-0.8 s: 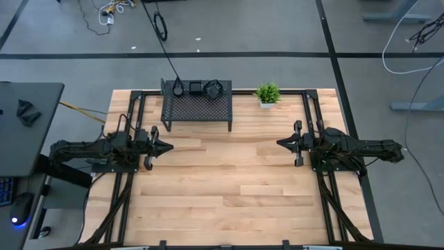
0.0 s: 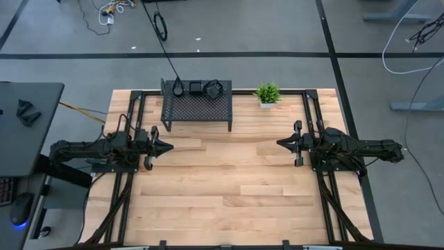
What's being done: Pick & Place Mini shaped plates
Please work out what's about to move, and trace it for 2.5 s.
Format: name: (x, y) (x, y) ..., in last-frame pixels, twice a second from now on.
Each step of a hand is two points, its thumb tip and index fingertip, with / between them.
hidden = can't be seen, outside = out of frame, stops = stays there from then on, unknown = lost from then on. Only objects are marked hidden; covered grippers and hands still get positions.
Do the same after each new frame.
human hand: outside (22, 224)/(10, 208) (24, 217)/(11, 201) stops

